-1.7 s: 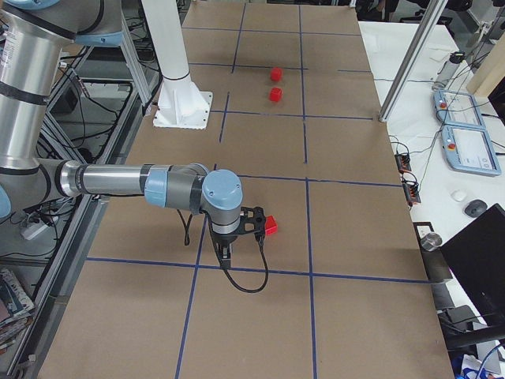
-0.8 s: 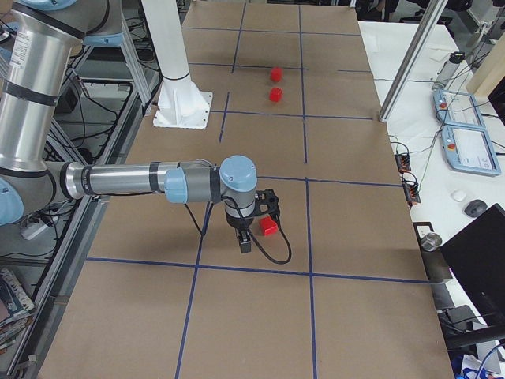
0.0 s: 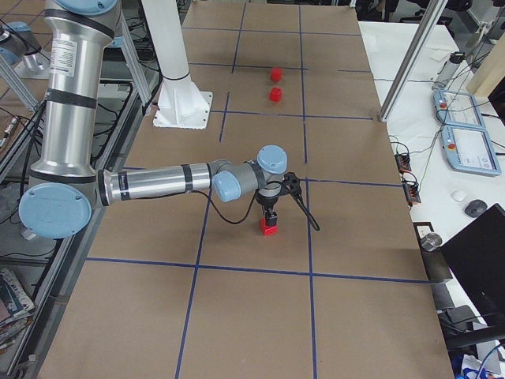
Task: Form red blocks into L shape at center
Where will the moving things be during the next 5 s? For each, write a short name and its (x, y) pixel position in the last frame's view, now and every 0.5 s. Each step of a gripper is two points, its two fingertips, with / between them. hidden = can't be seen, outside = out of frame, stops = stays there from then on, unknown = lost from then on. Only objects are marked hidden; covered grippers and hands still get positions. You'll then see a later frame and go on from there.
red block: (268, 226) (268, 226) (268, 226) (268, 226) (270, 214) (271, 185) (270, 143) (268, 110) (266, 110) (263, 110) (261, 111)
robot's right gripper: (261, 204)/(268, 225) (264, 207)/(271, 227) (266, 215)/(273, 235) (264, 218)/(271, 236) (266, 216)/(271, 227) (274, 173)/(276, 183) (273, 124)/(272, 132) (268, 108)/(266, 115) (263, 109)/(261, 115) stops

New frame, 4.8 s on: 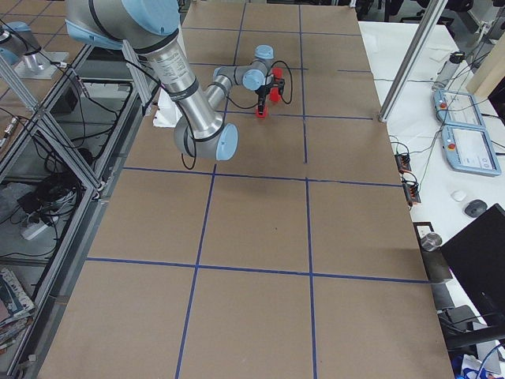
robot's left gripper: outside/(269, 0) outside/(269, 0) outside/(269, 0) outside/(269, 0) outside/(269, 0) outside outside outside/(282, 3) (291, 13)/(285, 17) (290, 39)/(285, 44) (284, 62)/(278, 69)
robot's right gripper: (262, 109)/(261, 116) (262, 110)/(261, 116) (262, 110)/(261, 116) (261, 109)/(260, 117) (265, 99)/(264, 111) (286, 95)/(285, 108) (301, 132)/(305, 147) (285, 181)/(293, 201) (242, 227)/(249, 253) (223, 242)/(227, 271) (227, 241)/(229, 269)

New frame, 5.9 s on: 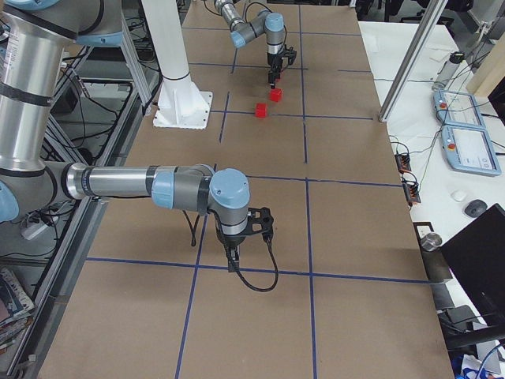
red block: (275, 95) (275, 95) (275, 95) (276, 95) (277, 97) (277, 106) (275, 108) (273, 110) stops
robot's left gripper: (278, 83)/(273, 92) (279, 88)/(275, 97) (280, 92)/(275, 101) (278, 96)/(275, 103) (278, 98)/(277, 104) (278, 108)/(277, 114) (273, 111)/(272, 118) stops

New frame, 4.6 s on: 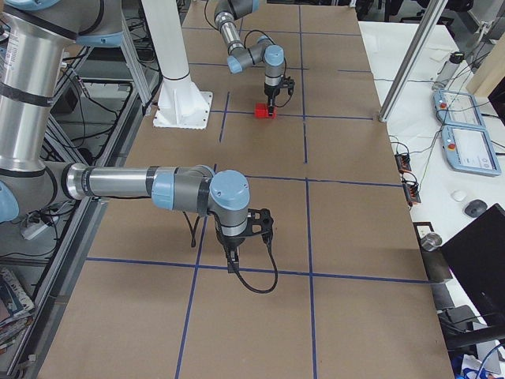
robot's left gripper: (271, 112)/(270, 119) (271, 113)/(270, 119) (271, 113)/(271, 119) (271, 113)/(270, 119) (271, 113)/(270, 119) (271, 112)/(270, 120) (272, 110)/(271, 119) (282, 95)/(280, 105) (289, 74)/(285, 83) (288, 66)/(283, 75) (286, 67)/(281, 76)

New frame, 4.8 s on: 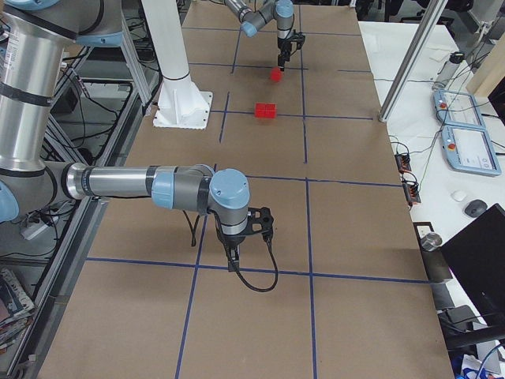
red block: (275, 74) (275, 74) (275, 74) (276, 74) (276, 74) (277, 73) (276, 75) (274, 84) (271, 94) (270, 100) (269, 102)
robot's left gripper: (287, 66)/(282, 75) (283, 69)/(279, 78) (280, 72)/(276, 81) (277, 76)/(273, 84) (276, 78)/(273, 84) (274, 75)/(275, 81) (272, 77)/(280, 81) (270, 88)/(280, 88) (268, 101)/(278, 102) (263, 106)/(273, 107) (264, 107)/(274, 108)

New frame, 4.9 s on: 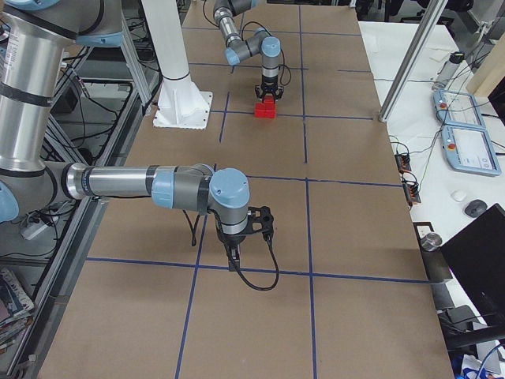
robot's left gripper: (264, 107)/(273, 108) (265, 108)/(275, 108) (265, 108)/(275, 108) (265, 108)/(275, 108) (265, 108)/(275, 109) (265, 108)/(275, 109) (266, 108)/(275, 109) (265, 109)/(275, 109) (263, 107)/(278, 108) (263, 102)/(280, 104) (265, 85)/(280, 89)

